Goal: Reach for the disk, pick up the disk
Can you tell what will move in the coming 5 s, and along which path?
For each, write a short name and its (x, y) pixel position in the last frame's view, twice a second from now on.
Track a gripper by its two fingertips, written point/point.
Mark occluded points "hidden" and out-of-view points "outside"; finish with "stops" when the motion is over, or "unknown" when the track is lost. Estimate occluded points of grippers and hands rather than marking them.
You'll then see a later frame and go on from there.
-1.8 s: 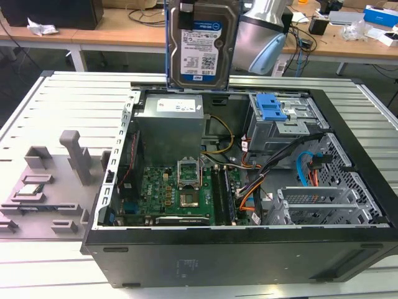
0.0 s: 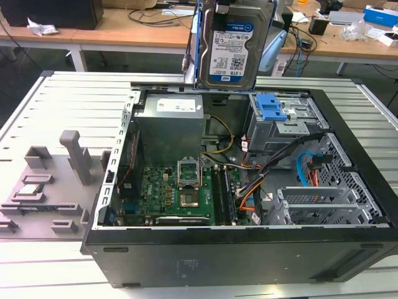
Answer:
hard disk in blue caddy: (232, 44) (233, 47) (234, 49) (235, 52) (236, 56) (238, 60) (240, 64) (241, 69) (243, 75) (245, 82) (248, 89)
black two-finger gripper: (218, 31)/(217, 24) (219, 32)/(218, 25) (220, 34)/(218, 27) (220, 37)/(219, 30) (222, 41)/(220, 33) (223, 45)/(221, 37) (224, 49)/(222, 41) (225, 54)/(223, 45) (227, 60)/(225, 51) (229, 67)/(227, 57) (231, 73)/(228, 64)

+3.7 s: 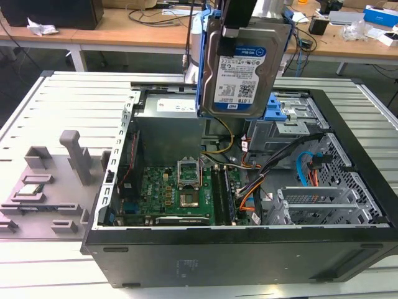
hard disk in blue caddy: (242, 70) (244, 78) (246, 85) (248, 92) (251, 98) (253, 105) (256, 113) (258, 120) (260, 127) (263, 134) (266, 141)
black two-finger gripper: (226, 55)/(224, 47) (228, 62)/(226, 53) (230, 69)/(227, 60) (231, 76)/(229, 66) (233, 83)/(231, 72) (235, 90)/(232, 78) (237, 99)/(234, 86) (239, 106)/(236, 94) (242, 114)/(238, 100) (244, 121)/(240, 107) (246, 129)/(242, 114)

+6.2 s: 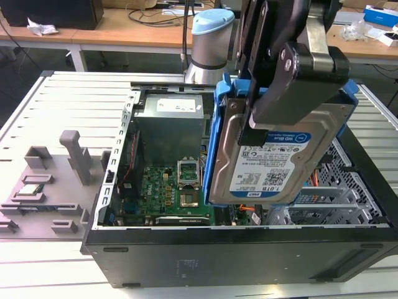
hard disk in blue caddy: (272, 155) (276, 147) (280, 140) (283, 132) (287, 125) (288, 125) (289, 126) (290, 128) (294, 131) (298, 135) (303, 139)
black two-finger gripper: (251, 145)/(247, 129) (256, 137)/(252, 122) (261, 129)/(257, 115) (266, 121)/(261, 107) (271, 113)/(266, 100) (273, 113)/(268, 101) (275, 115)/(270, 103) (275, 117)/(270, 106) (280, 121)/(275, 110) (285, 126)/(280, 115) (290, 131)/(285, 120)

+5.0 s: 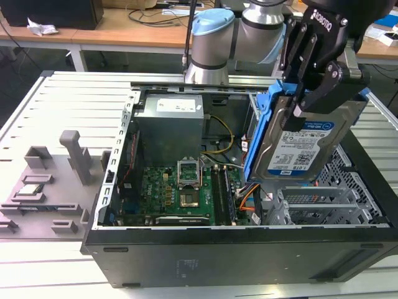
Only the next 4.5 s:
hard disk in blue caddy: (303, 139) (310, 142) (316, 145) (323, 148) (329, 150) (334, 151) (339, 152) (344, 153) (346, 155) (347, 157)
black two-finger gripper: (290, 131)/(285, 120) (298, 134)/(293, 124) (306, 137)/(301, 127) (314, 141)/(308, 130) (321, 142)/(314, 132) (327, 144)/(320, 133) (332, 145)/(326, 135) (338, 146)/(331, 136) (340, 149)/(333, 139) (342, 151)/(335, 141)

